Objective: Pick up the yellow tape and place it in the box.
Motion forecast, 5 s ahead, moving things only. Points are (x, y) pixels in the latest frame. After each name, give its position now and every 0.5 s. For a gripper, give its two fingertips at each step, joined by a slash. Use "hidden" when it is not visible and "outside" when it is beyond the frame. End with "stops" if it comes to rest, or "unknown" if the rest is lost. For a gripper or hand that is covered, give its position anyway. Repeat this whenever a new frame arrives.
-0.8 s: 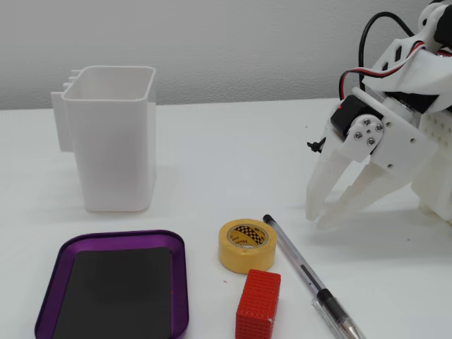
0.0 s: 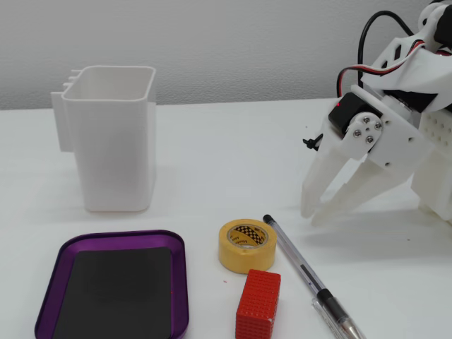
yellow tape roll: (247, 246) (247, 246) (247, 246) (247, 246) (252, 246) (259, 247) (199, 247) (139, 247) (117, 270) (107, 293) (107, 293)
white robot gripper: (306, 215)/(314, 224) (278, 149)/(291, 162) (264, 201)/(293, 199) (254, 228)/(284, 224) (257, 241)/(283, 238) (270, 246)/(288, 246) (213, 248)/(230, 251) (155, 250)/(173, 255) (174, 163)/(201, 176) (215, 93)/(250, 113) (272, 179)/(301, 196)

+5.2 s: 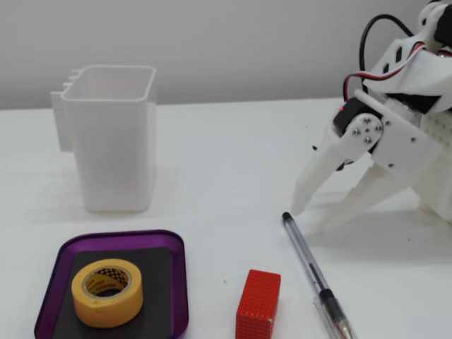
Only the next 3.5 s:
white robot gripper: (295, 213)/(321, 229) (309, 219)/(322, 229) (314, 222)/(323, 230) stops

